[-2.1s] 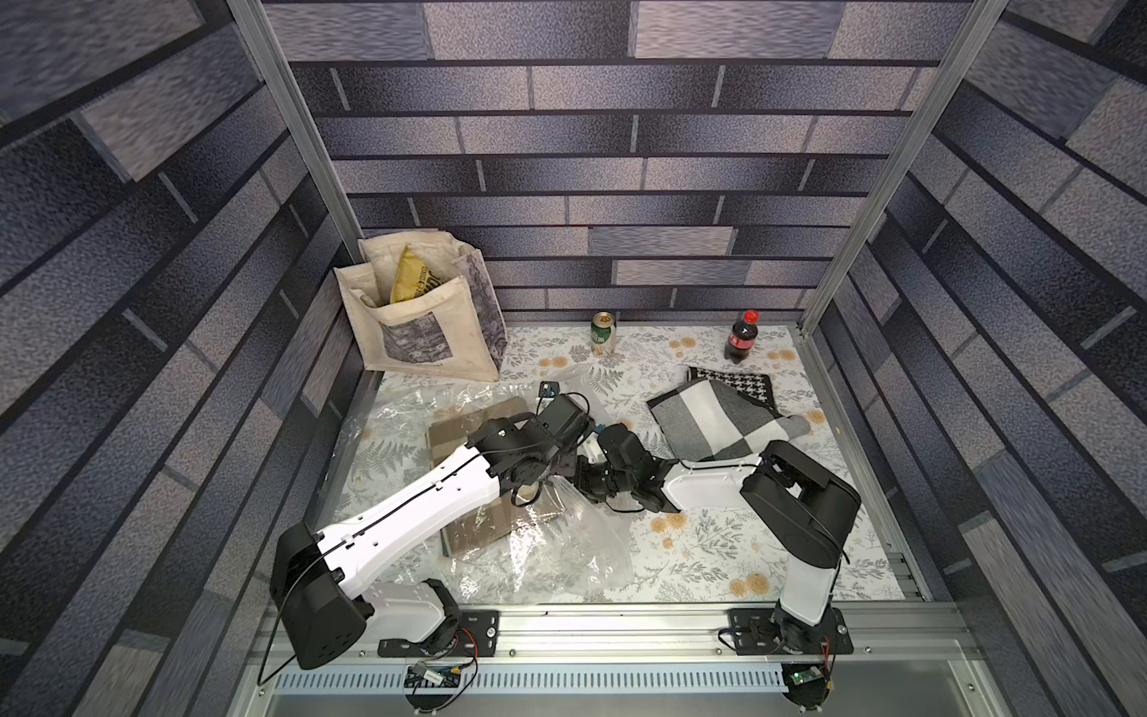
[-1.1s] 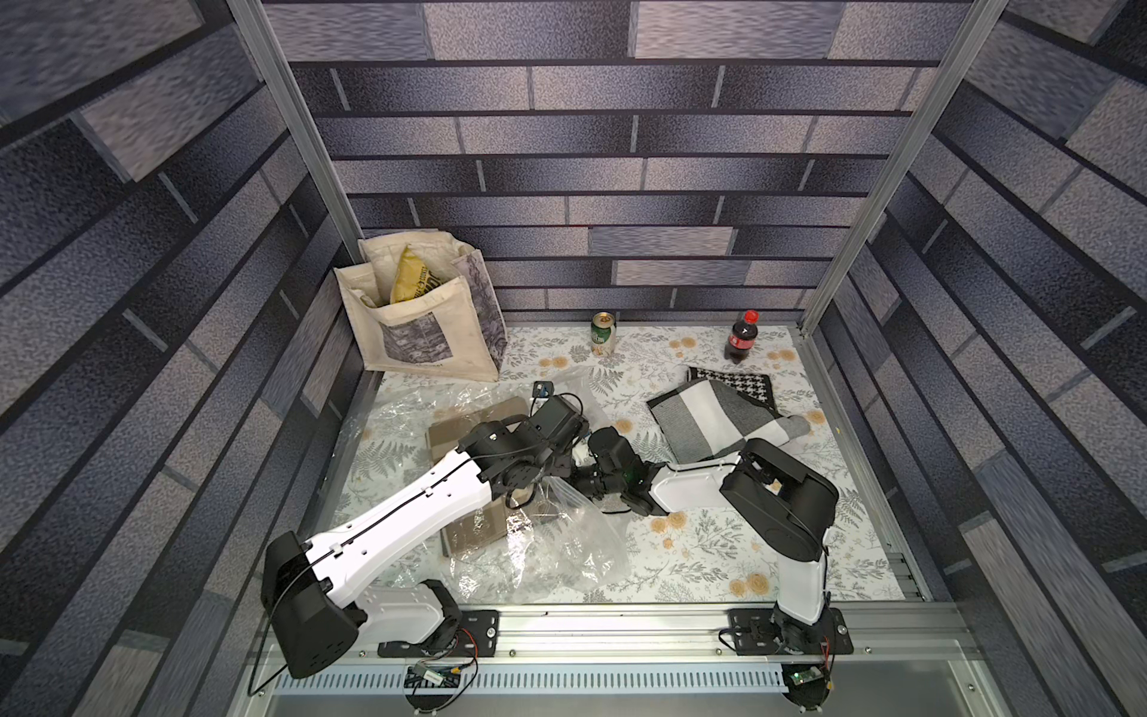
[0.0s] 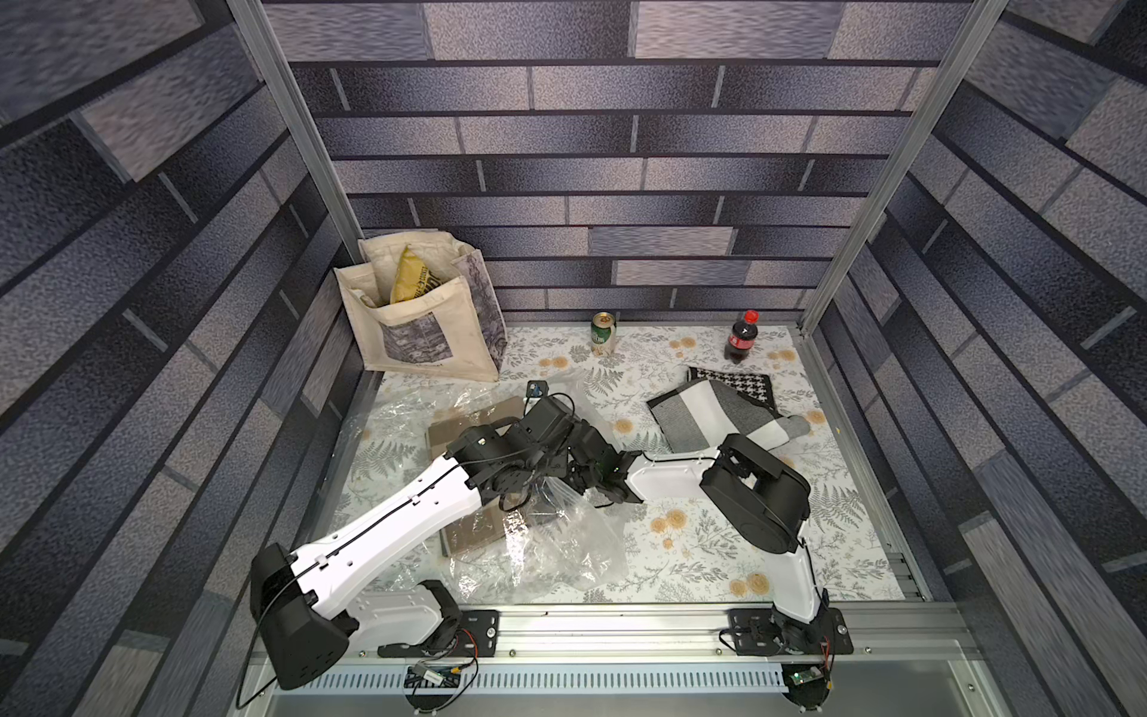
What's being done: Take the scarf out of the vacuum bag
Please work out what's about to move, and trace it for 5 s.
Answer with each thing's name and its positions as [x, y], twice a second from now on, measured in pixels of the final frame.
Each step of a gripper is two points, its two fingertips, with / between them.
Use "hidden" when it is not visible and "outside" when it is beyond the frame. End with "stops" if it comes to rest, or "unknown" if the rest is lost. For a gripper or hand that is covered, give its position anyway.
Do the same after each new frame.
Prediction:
brown plaid scarf: [489, 473] [489, 473] [491, 473] [510, 470] [565, 455] [620, 467] [658, 489] [691, 506] [715, 516] [729, 513] [738, 502]
right gripper: [530, 475]/[534, 488] [530, 479]/[532, 486] [533, 475]/[535, 482] [545, 460]/[547, 467] [588, 436]/[590, 441] [659, 461]/[661, 466] [710, 501]/[712, 505] [741, 520]/[744, 524] [770, 521]/[775, 525] [781, 508]/[787, 511] [781, 485]/[787, 489]

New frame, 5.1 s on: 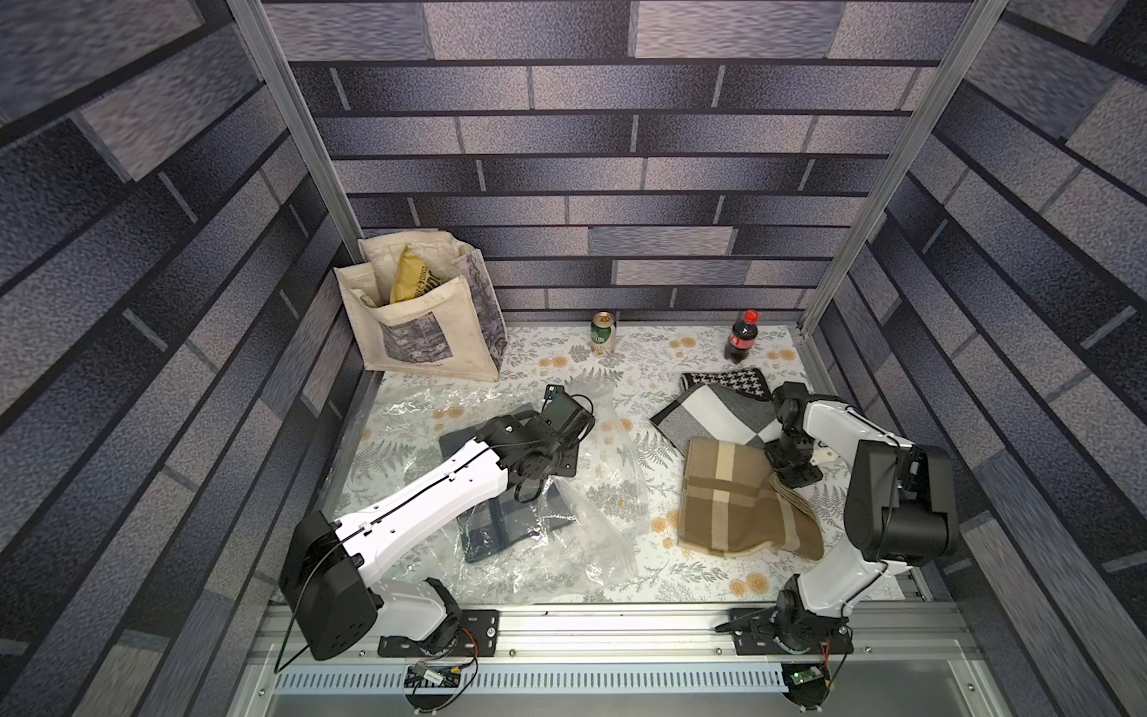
right gripper: [781, 480]/[787, 484] [780, 475]/[792, 482] [774, 439]/[799, 473] [728, 464]/[749, 477] [649, 454]/[670, 471] [626, 457]/[640, 477] [604, 460]/[610, 482] [586, 465]/[586, 489] [582, 474]/[584, 505] [570, 478]/[575, 511] [563, 477]/[575, 509]

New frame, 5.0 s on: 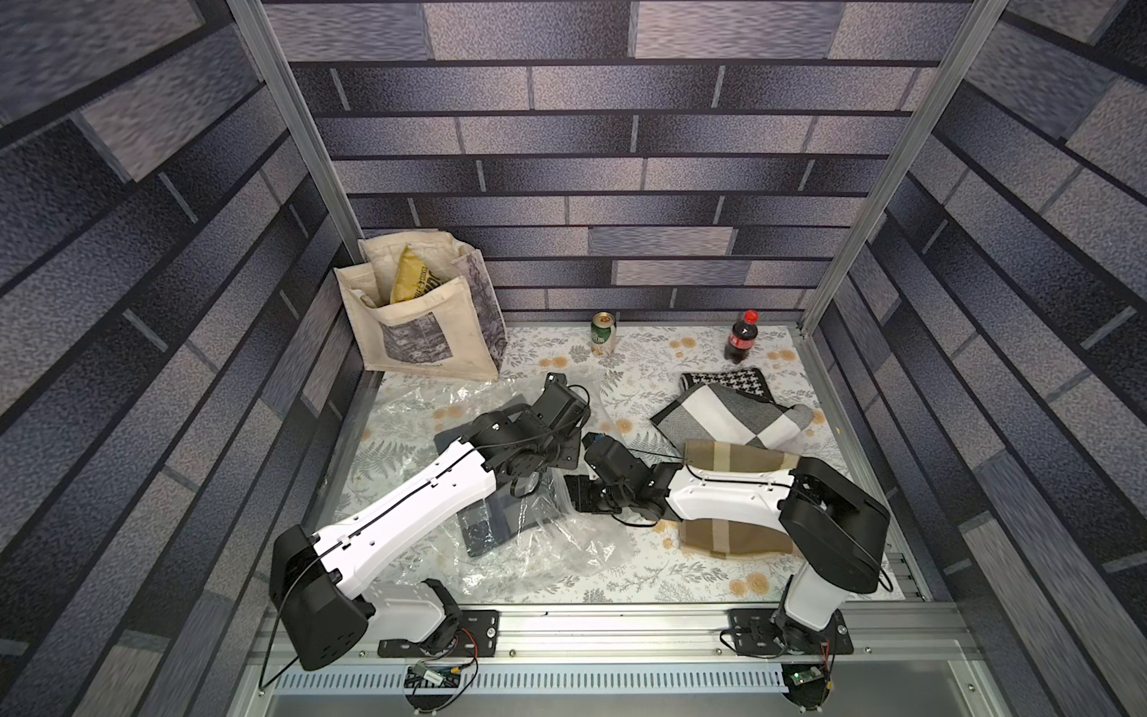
blue-grey plaid scarf: [504, 475] [504, 475] [502, 475] [501, 475] [500, 475] [502, 474] [510, 471] [550, 471] [579, 468] [604, 466] [629, 471]
left gripper: [563, 468]/[568, 470] [563, 468]/[568, 470] [563, 470]/[569, 472] [564, 472]/[570, 474] [564, 473]/[569, 475] [562, 474]/[568, 475] [561, 475]/[566, 477] [567, 479]/[572, 481] [573, 484]/[578, 486] [578, 489]/[583, 490] [578, 492]/[584, 494]
right gripper: [563, 477]/[575, 509] [559, 475]/[572, 505] [557, 475]/[568, 504] [555, 475]/[564, 502] [553, 477]/[560, 497] [556, 479]/[561, 489] [568, 476]/[572, 482] [595, 460]/[598, 465] [616, 446]/[619, 451] [637, 440]/[641, 445] [664, 447]/[670, 451]

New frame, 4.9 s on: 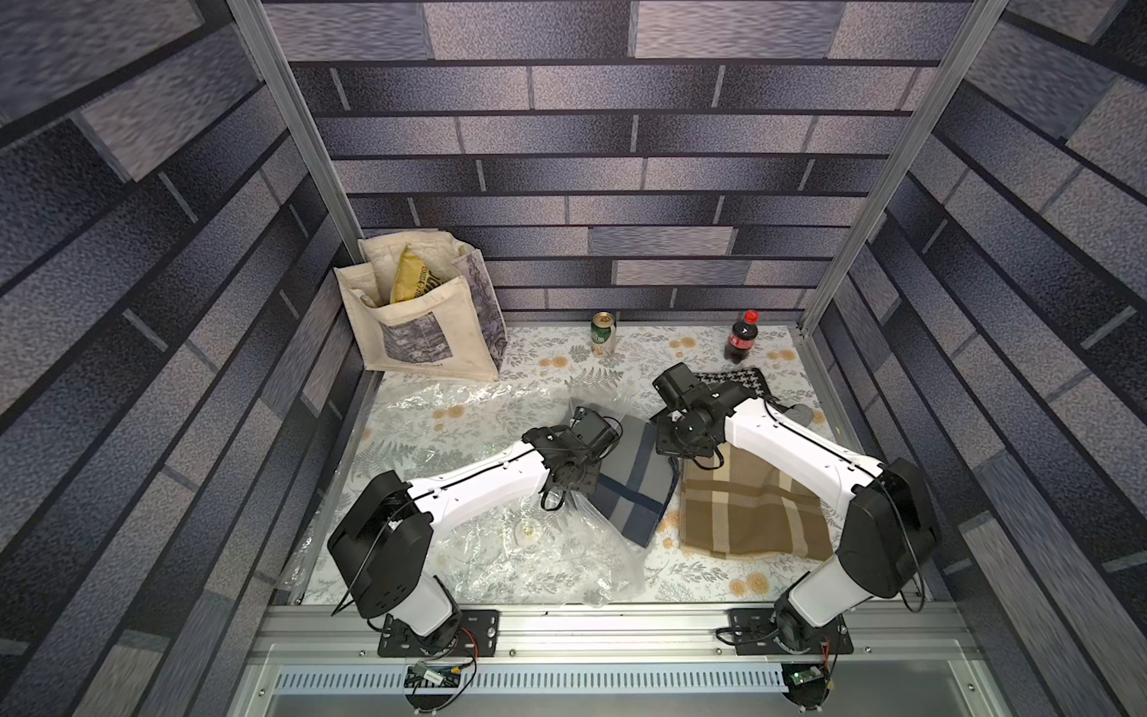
blue-grey plaid scarf: [624, 471] [645, 471] [672, 476] [711, 482] [730, 494] [743, 492] stops
left gripper: [579, 491]/[584, 493] [577, 495]/[582, 497] [579, 495]/[584, 497] [579, 495]/[584, 497] [581, 493]/[586, 495] [588, 485]/[594, 487] [579, 459]/[588, 459] [535, 414]/[547, 410] [468, 385]/[484, 377] [441, 407]/[459, 400] [458, 423]/[476, 418]
right gripper: [658, 448]/[663, 452] [683, 443]/[688, 448] [716, 441]/[722, 446] [762, 446]/[767, 452] [790, 456]/[796, 463] [803, 449]/[812, 461] [805, 435]/[819, 453] [803, 431]/[820, 448] [781, 414]/[800, 435] [740, 433]/[758, 448] [728, 465]/[746, 473]

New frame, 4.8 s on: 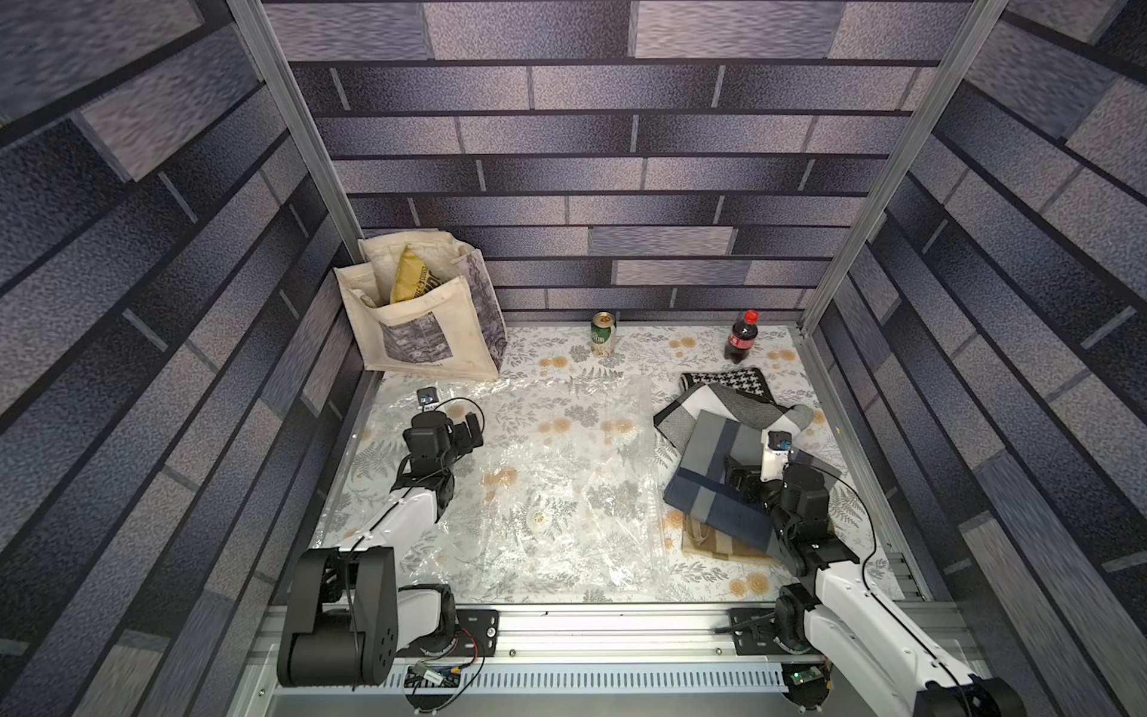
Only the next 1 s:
right gripper: [728, 464]/[746, 473] [728, 466]/[747, 471] [731, 407]/[751, 410]

